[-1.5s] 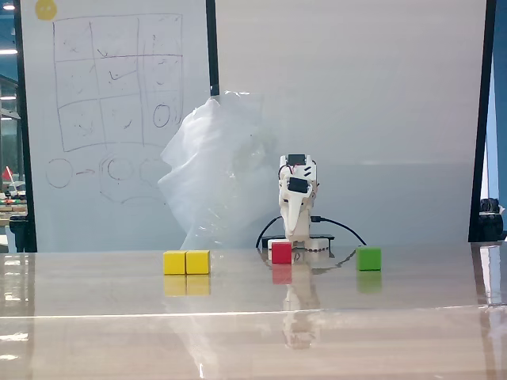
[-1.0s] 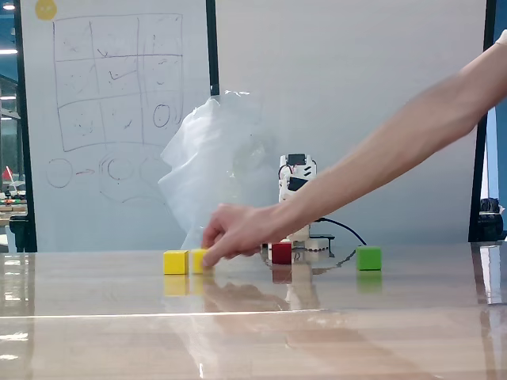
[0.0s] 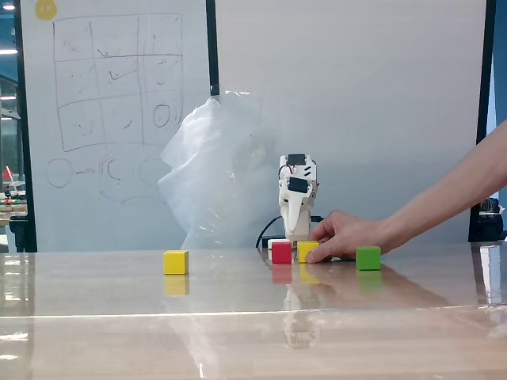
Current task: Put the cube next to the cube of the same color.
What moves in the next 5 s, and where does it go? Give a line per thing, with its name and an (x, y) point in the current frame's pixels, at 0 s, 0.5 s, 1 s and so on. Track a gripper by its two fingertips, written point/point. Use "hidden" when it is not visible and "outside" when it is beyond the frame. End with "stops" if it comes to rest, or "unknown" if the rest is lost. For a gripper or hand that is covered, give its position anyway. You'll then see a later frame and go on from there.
white robot gripper: (292, 234)/(290, 237) (292, 234)/(290, 237) (292, 234)/(290, 237) (292, 234)/(290, 237) (292, 234)/(290, 237) (292, 234)/(290, 237) (292, 234)/(290, 237) (292, 234)/(290, 237) (292, 213)/(289, 216) (298, 210)/(295, 213) (306, 214)/(302, 215)

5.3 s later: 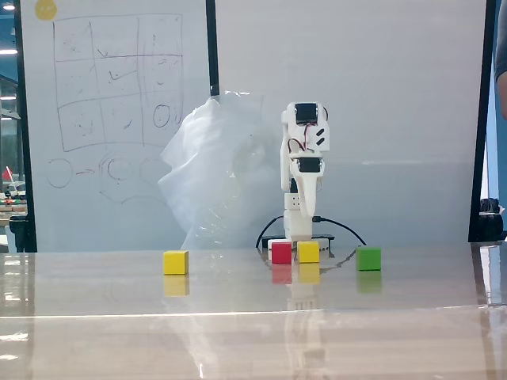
yellow cube: (308, 252) (308, 252) (308, 252) (299, 199) (289, 147) (226, 186) (202, 238) (200, 250) (198, 262) stops
white robot gripper: (311, 216)/(306, 217) (311, 242)/(306, 240) (312, 262)/(307, 259) (303, 205)/(299, 206) (295, 149)/(290, 154) (227, 192)/(227, 194) (201, 247)/(208, 247) (201, 252)/(208, 255) (201, 257)/(209, 263) (229, 165)/(232, 175) (314, 188)/(311, 191)

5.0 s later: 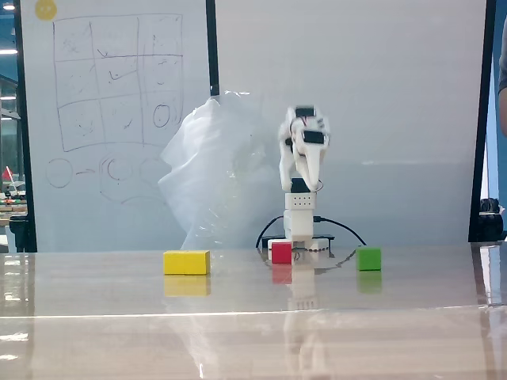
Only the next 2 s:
white robot gripper: (314, 188)/(311, 191) (307, 213)/(304, 216) (302, 233)/(299, 237) stops

